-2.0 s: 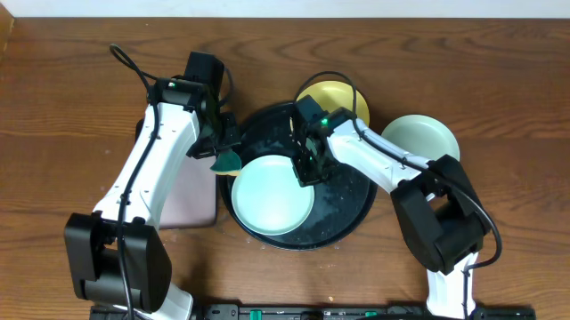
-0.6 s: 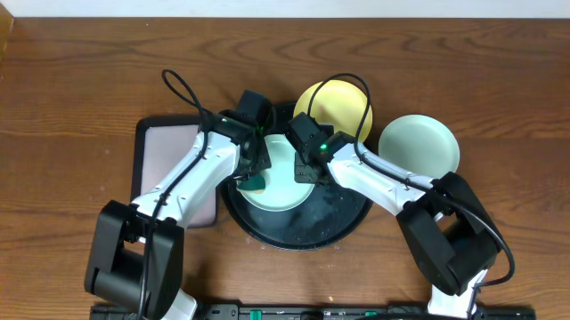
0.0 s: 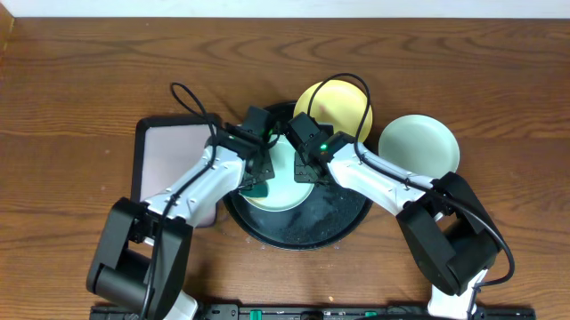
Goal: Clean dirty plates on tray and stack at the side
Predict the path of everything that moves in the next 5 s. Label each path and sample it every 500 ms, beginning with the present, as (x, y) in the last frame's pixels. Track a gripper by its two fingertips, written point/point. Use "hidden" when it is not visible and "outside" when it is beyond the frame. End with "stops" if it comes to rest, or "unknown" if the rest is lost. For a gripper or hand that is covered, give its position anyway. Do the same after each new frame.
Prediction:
mint green plate: (277, 172) (277, 172) (277, 172) (277, 172) (276, 172) (281, 172) (295, 171) (318, 161) (331, 142) (336, 140) (367, 150)
green and yellow sponge: (256, 180) (265, 175) (269, 171) (262, 168) (255, 165) (244, 162) (229, 158) (224, 156) stops
robot's left gripper: (252, 174)/(254, 174) (263, 166)/(265, 165) (264, 164)/(266, 164) (266, 171)/(267, 170) (246, 158)/(248, 157) (237, 150)/(239, 150) (220, 147)/(223, 146) stops
robot's right gripper: (314, 170)/(314, 170) (314, 171)/(314, 171) (314, 171)/(314, 171) (314, 171)/(314, 171) (314, 171)/(314, 171) (307, 175)/(307, 175) (322, 160)/(322, 160) (361, 144)/(361, 144) (360, 137)/(360, 137) (365, 140)/(365, 140) (416, 137)/(416, 137)

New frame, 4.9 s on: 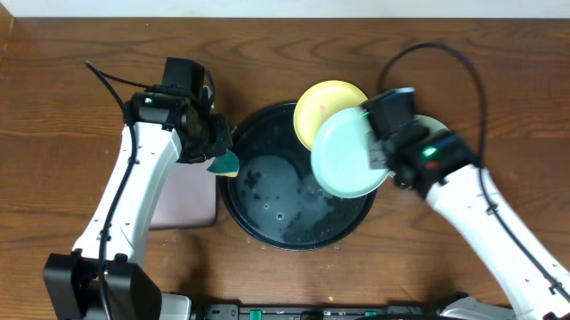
mint green plate: (354, 152) (421, 142) (425, 146) (418, 150) stops
yellow plate: (333, 118) (333, 118) (333, 118) (333, 118) (332, 120) (329, 126) (327, 131) (317, 141) (297, 154) (287, 160) (287, 160)
green and yellow sponge: (224, 156) (224, 156) (224, 156) (224, 156) (224, 156) (224, 156) (224, 156) (224, 155) (228, 150) (252, 150) (271, 160)
robot's left gripper: (220, 147)/(223, 146) (220, 147)/(223, 146) (220, 147)/(223, 146) (220, 147)/(222, 146) (220, 147)/(223, 146) (220, 147)/(223, 146) (220, 147)/(223, 146) (220, 147)/(223, 146) (222, 142)/(225, 141) (256, 136)/(258, 135) (272, 158)/(274, 158)
robot's right gripper: (399, 140)/(399, 140) (478, 143)/(478, 143) (467, 152)/(468, 153) (430, 138)/(449, 144) (371, 92)/(395, 89) (368, 112)/(377, 111) (364, 115)/(364, 115) (354, 133)/(354, 133) (330, 150)/(330, 150) (321, 155)/(321, 155) (321, 155)/(321, 155)

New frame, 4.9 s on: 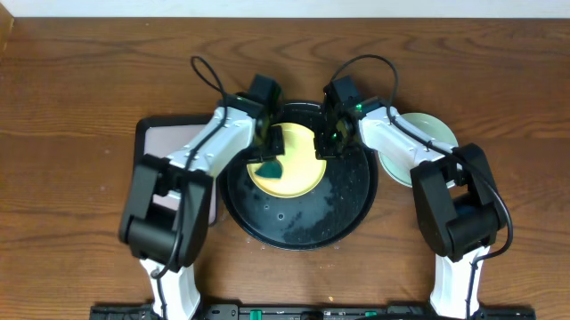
yellow plate: (287, 160) (286, 160) (286, 160) (286, 161) (286, 161) (284, 162) (284, 162) (284, 162) (295, 159) (310, 150) (330, 131)
green and yellow sponge: (270, 160) (279, 157) (288, 155) (292, 160) (288, 165) (263, 168) (262, 165) (259, 161) (246, 155) (239, 151) (239, 151)
robot's left gripper: (270, 157)/(272, 157) (298, 156)/(300, 156) (277, 151)/(279, 150) (279, 166)/(281, 166) (286, 159)/(288, 159) (257, 166)/(259, 166) (285, 161)/(287, 161) (253, 156)/(255, 156) (232, 137)/(234, 137) stops
robot's right gripper: (321, 155)/(321, 155) (321, 155)/(321, 155) (321, 155)/(321, 155) (321, 154)/(321, 154) (320, 155)/(320, 155) (319, 155)/(319, 155) (319, 156)/(319, 156) (319, 156)/(319, 156) (322, 157)/(322, 157) (353, 139)/(353, 139) (373, 124)/(373, 124)

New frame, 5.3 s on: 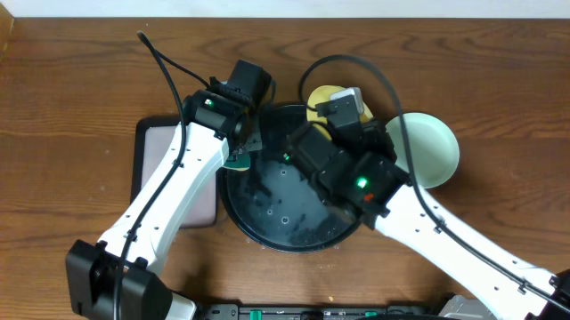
yellow plate: (341, 121) (348, 117) (355, 113) (354, 118) (373, 124) (424, 114) (419, 135) (417, 145) stops
green and yellow sponge: (239, 151) (239, 151) (239, 152) (239, 152) (239, 152) (239, 152) (239, 152) (240, 151) (224, 156) (198, 163) (188, 168)
robot's left gripper: (231, 140)/(233, 140) (231, 141)/(233, 141) (231, 141)/(233, 141) (231, 141)/(233, 141) (231, 142)/(233, 141) (231, 141)/(233, 141) (231, 141)/(233, 141) (234, 140)/(236, 140) (214, 146)/(216, 146) (180, 148)/(182, 147) (175, 167)/(198, 162)
robot's right gripper: (375, 121)/(375, 121) (380, 116)/(380, 116) (391, 116)/(391, 116) (387, 120)/(387, 120) (418, 118)/(418, 118) (477, 122)/(477, 122) (461, 144)/(461, 144) (454, 150)/(461, 152) (442, 130)/(466, 138) (393, 125)/(428, 128) (391, 127)/(427, 128)

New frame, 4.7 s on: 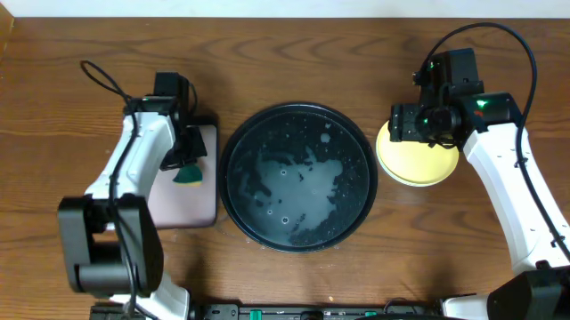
robot's left gripper: (183, 160)/(185, 160) (171, 172)/(198, 166) (157, 159)/(193, 150) (157, 159)/(193, 150) (157, 159)/(193, 150) (157, 159)/(193, 150) (157, 159)/(193, 150) (157, 159)/(193, 150) (157, 159)/(193, 150) (150, 157)/(187, 148) (99, 127)/(142, 109)
robot's right gripper: (391, 126)/(426, 128) (391, 127)/(427, 128) (403, 114)/(455, 114) (432, 133)/(492, 131) (442, 130)/(505, 129) (440, 149)/(495, 152) (421, 181)/(468, 182) stops

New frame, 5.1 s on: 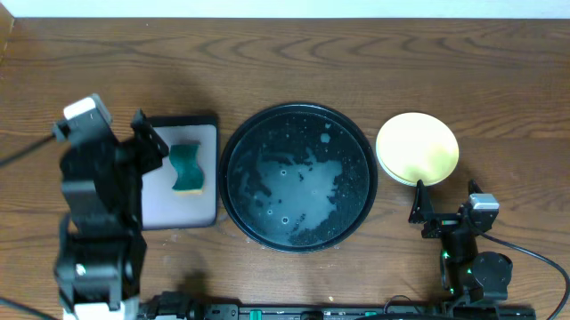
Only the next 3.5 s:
robot's left gripper: (100, 133)/(143, 115) (128, 164)/(169, 155) (142, 182)/(182, 177) (145, 184)/(185, 181) stops

